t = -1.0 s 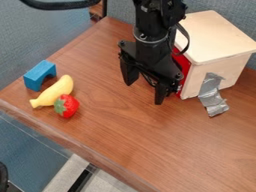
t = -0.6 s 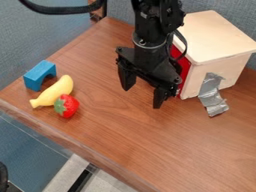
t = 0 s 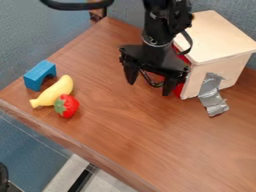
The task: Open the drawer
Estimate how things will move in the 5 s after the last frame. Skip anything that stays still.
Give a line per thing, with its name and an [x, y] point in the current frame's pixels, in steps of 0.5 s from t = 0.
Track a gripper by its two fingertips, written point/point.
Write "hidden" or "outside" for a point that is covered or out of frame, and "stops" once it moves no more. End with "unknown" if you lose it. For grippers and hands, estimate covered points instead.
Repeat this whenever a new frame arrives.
wooden drawer with red front: [193, 61] [193, 61] [193, 61] [193, 61] [193, 61] [193, 61] [193, 61] [192, 61] [186, 64] [173, 67] [167, 69]
black robot gripper: [132, 84]/[166, 95] [138, 73]/[173, 80] [122, 70]/[152, 67] [118, 76]/[145, 70] [120, 79]/[147, 72] [128, 78]/[153, 71] [138, 77]/[151, 74] [137, 78]/[145, 76] [128, 82]/[136, 79] [114, 85]/[122, 82] [107, 84]/[116, 82]

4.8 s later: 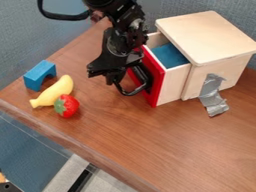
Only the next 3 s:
wooden drawer with red front: [169, 69] [163, 70] [158, 71] [154, 72] stops
black robot gripper: [109, 85]/[118, 82] [104, 84]/[112, 82] [98, 84]/[107, 82] [92, 83]/[103, 82] [85, 76]/[105, 75] [78, 69]/[108, 68] [74, 65]/[110, 65]

